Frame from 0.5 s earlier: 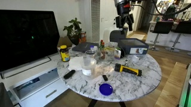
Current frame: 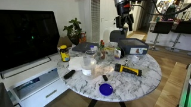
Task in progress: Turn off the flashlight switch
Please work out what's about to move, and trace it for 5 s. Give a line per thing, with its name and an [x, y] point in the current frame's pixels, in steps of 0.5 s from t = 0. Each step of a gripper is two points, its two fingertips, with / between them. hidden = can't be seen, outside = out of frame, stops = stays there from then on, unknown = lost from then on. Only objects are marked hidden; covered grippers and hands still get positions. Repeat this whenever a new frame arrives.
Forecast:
gripper: [131, 31]/[123, 34] [128, 35]/[123, 38] [126, 45]/[122, 46] [126, 50]/[123, 52] [125, 50]/[122, 52] [125, 56]/[124, 56] [125, 59]/[125, 59] [127, 63]/[127, 63] [127, 65]/[127, 65] [126, 65]/[126, 65] [125, 65]/[125, 65]

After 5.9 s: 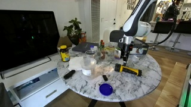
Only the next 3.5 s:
gripper: [125, 65]/[125, 66] [125, 66]/[125, 66] [124, 66]/[124, 66] [124, 66]/[124, 66] [124, 66]/[124, 66] [126, 62]/[126, 62] [128, 55]/[128, 55] [133, 47]/[132, 47]

